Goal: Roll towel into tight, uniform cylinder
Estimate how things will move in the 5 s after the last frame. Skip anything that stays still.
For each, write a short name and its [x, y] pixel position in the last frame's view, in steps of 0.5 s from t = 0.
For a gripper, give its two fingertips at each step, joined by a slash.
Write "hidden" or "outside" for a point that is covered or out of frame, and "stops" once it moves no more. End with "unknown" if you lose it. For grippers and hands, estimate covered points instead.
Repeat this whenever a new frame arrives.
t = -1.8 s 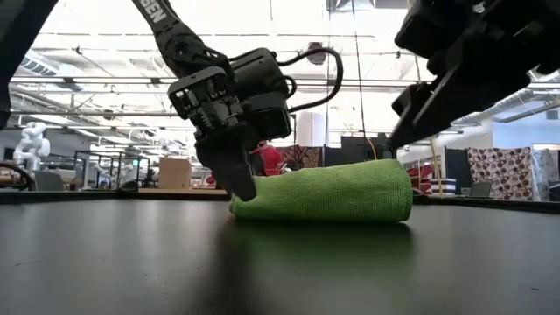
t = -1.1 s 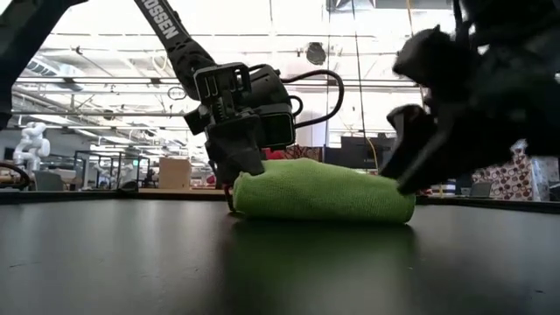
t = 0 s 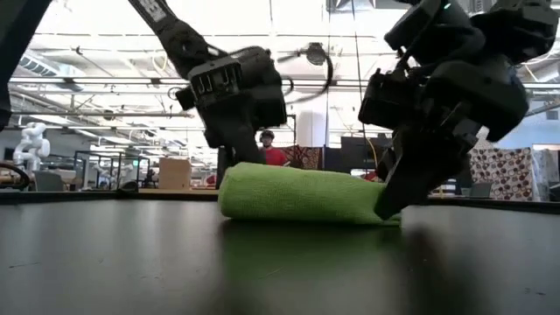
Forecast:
green towel: [308, 195] [313, 196] [312, 199] [318, 198] [318, 196] [321, 192] [315, 195] [305, 194] [307, 193] [312, 192] [312, 192]
left gripper: [261, 171]/[224, 194] [235, 147]/[270, 152] [213, 214]/[241, 198] [238, 214]/[247, 201] [255, 208]/[228, 211] [262, 195]/[224, 210] [259, 195]/[221, 210] [227, 207]/[220, 200] [242, 154]/[247, 162] [256, 150]/[249, 149] [241, 134]/[237, 135]
right gripper: [379, 217]/[385, 201] [386, 213]/[420, 214] [383, 207]/[418, 217] [384, 205]/[419, 217] [386, 192]/[411, 200] [354, 146]/[363, 145] [365, 210]/[358, 194] [347, 213]/[354, 198] [348, 204]/[355, 193] [353, 169]/[358, 169] [366, 124]/[370, 126]

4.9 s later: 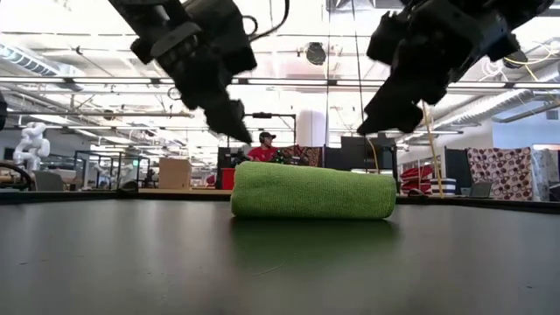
left gripper: [250, 143]/[245, 141] [206, 102]/[206, 112] [171, 96]/[172, 112] [159, 123]/[158, 138] stops
right gripper: [358, 132]/[363, 132] [400, 94]/[399, 103] [428, 79]/[424, 94] [432, 92]/[430, 107] stops

